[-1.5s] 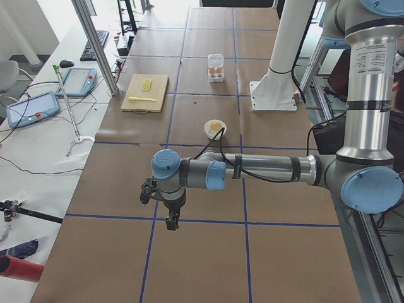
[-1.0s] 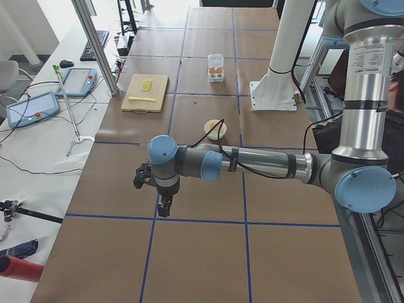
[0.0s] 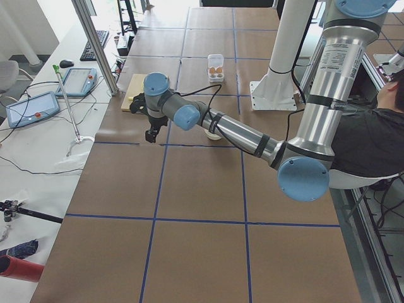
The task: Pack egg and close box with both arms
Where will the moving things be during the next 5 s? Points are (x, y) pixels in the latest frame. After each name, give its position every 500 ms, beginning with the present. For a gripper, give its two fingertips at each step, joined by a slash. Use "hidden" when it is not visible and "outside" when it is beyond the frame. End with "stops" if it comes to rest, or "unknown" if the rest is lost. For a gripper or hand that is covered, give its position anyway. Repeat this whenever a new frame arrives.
robot's left gripper: (154, 141)/(165, 126) (186, 124)/(189, 108) (211, 126)/(208, 113) (218, 128)/(214, 116) (215, 129)/(212, 119) (218, 131)/(215, 121) (219, 131)/(216, 122) (218, 133)/(216, 124) (218, 135)/(215, 125) stops

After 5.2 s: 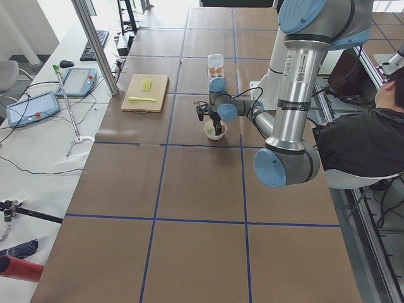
brown egg: (216, 128) (217, 129) (218, 130) (219, 130) (220, 130) (217, 119) (211, 101) (206, 86) hidden hidden hidden
robot's left gripper: (217, 135)/(215, 127) (217, 135)/(215, 126) (218, 135)/(216, 126) (220, 135)/(217, 127) (220, 135)/(218, 127) (219, 133)/(217, 125) (210, 113)/(208, 104) (204, 85)/(203, 75) (212, 78)/(212, 69) (212, 73)/(213, 64) (213, 72)/(213, 63)

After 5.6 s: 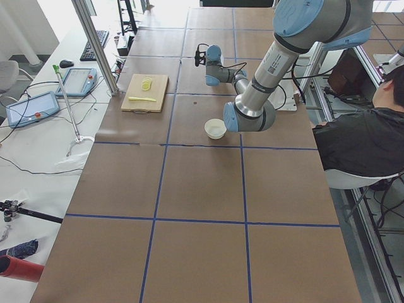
robot's left gripper: (211, 72)/(212, 59) (204, 74)/(205, 60) (192, 79)/(194, 66) (169, 84)/(174, 70) (150, 92)/(159, 80) (148, 98)/(158, 86) (149, 104)/(159, 92) (151, 126)/(162, 115) (140, 161)/(154, 148) (147, 190)/(162, 174) (156, 202)/(169, 184)
robot's right gripper: (202, 2)/outside (201, 1)/outside (201, 11)/(202, 8) (210, 34)/(210, 32) (217, 49)/(217, 49) (218, 60)/(218, 60) (219, 70)/(219, 70) (212, 69)/(212, 68) (195, 48)/(197, 45) (188, 24)/(187, 18) (197, 9)/(195, 2)

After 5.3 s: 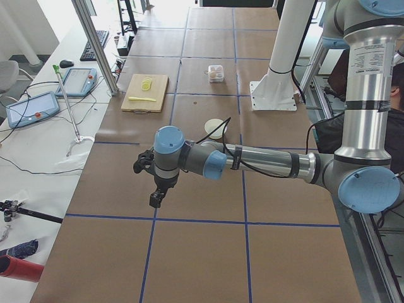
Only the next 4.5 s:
robot's left gripper: (158, 206)/(171, 188) (171, 218)/(180, 197) (180, 217)/(184, 195) (180, 214)/(182, 192) (179, 213)/(181, 191) (178, 213)/(180, 191) stops

